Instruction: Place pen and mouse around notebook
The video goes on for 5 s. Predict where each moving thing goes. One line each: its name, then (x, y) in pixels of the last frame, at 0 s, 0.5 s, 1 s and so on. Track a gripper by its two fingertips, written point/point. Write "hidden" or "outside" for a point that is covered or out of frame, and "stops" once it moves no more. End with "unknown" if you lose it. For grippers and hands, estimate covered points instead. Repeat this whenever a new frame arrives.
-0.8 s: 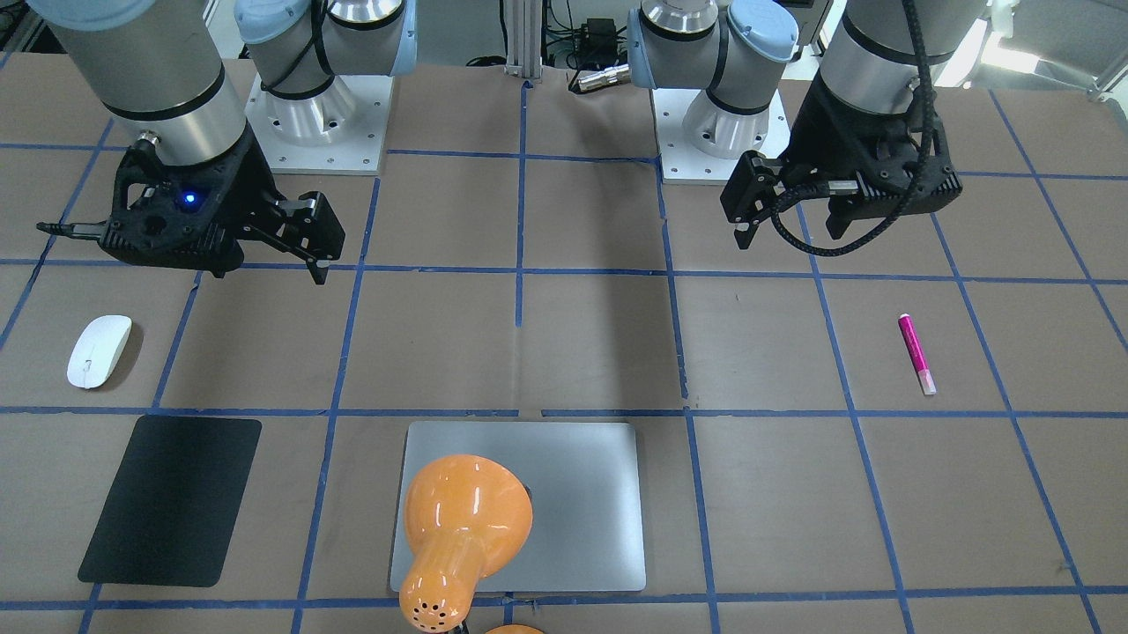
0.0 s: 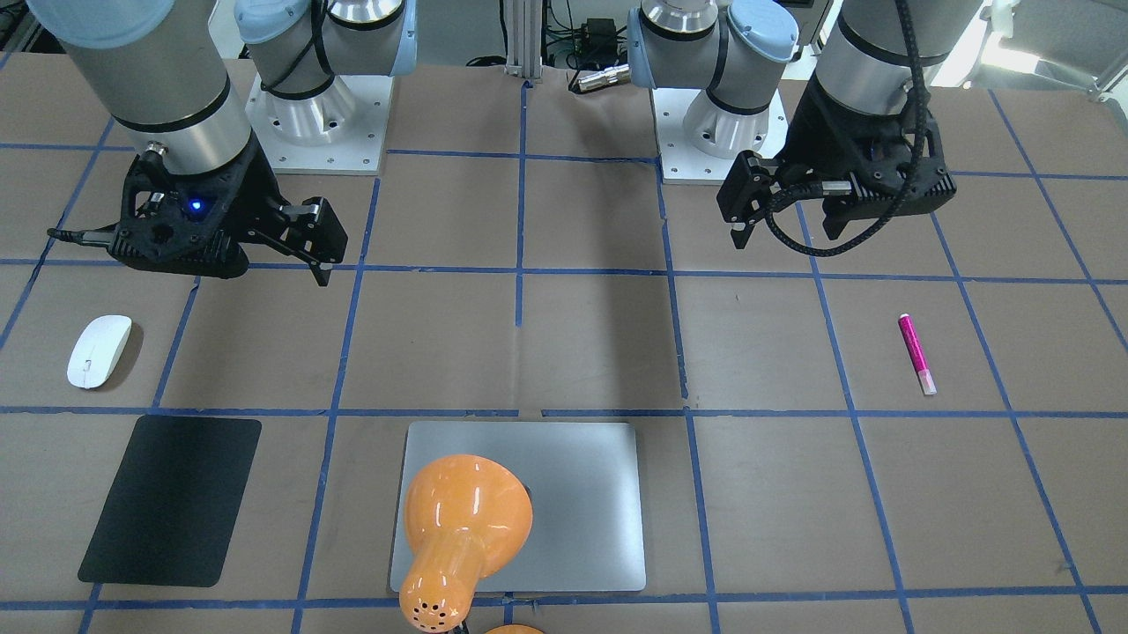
white computer mouse: (99, 350) (99, 350) (99, 350) (99, 350) (98, 351) (97, 354) (93, 354) (90, 354) (113, 409) (138, 469) (159, 500)
pink pen: (916, 354) (916, 354) (916, 354) (916, 354) (916, 354) (917, 354) (917, 350) (918, 347) (806, 344) (683, 341) (595, 339)
robot's left gripper: (825, 235)/(741, 244) (827, 236)/(743, 243) (913, 259)/(834, 260) (976, 310)/(913, 309) (944, 338)/(889, 337) (938, 346)/(888, 346) (920, 350)/(909, 350) (911, 340)/(902, 342) (831, 350)/(823, 356) (679, 345)/(674, 354) (577, 335)/(575, 345)
robot's right gripper: (324, 279)/(235, 272) (277, 310)/(191, 304) (187, 362)/(107, 359) (134, 380)/(58, 376) (117, 355)/(48, 351) (132, 350)/(66, 350) (136, 352)/(75, 353) (117, 353)/(75, 353) (85, 394)/(37, 392) (151, 481)/(101, 478) (200, 497)/(154, 494)

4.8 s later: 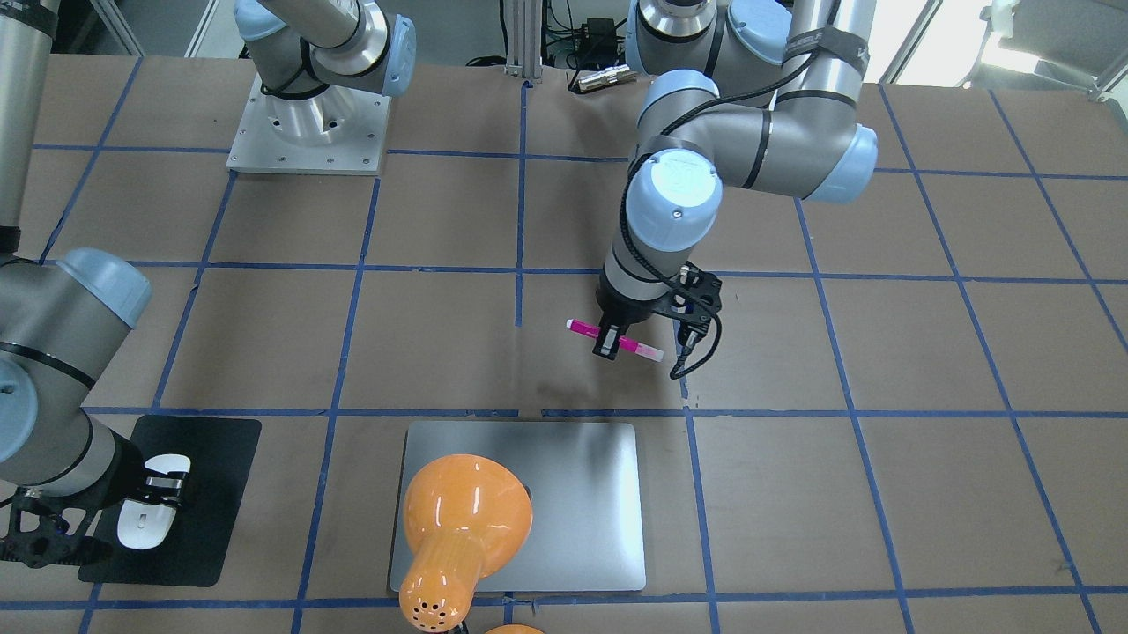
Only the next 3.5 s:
white computer mouse: (152, 502) (167, 497) (181, 493) stops
pink pen: (615, 340) (570, 338) (528, 336) stops
robot's left gripper: (612, 337)/(608, 347) (544, 332)/(543, 342) (523, 335)/(521, 345) (516, 330)/(512, 346) (546, 306)/(519, 357) (634, 272)/(572, 292) (770, 239)/(692, 238) (807, 218)/(728, 218)
robot's right gripper: (184, 500)/(136, 497) (211, 491)/(165, 488) (213, 494)/(145, 489) (215, 443)/(131, 439) (269, 272)/(175, 266) (289, 254)/(194, 247) stops

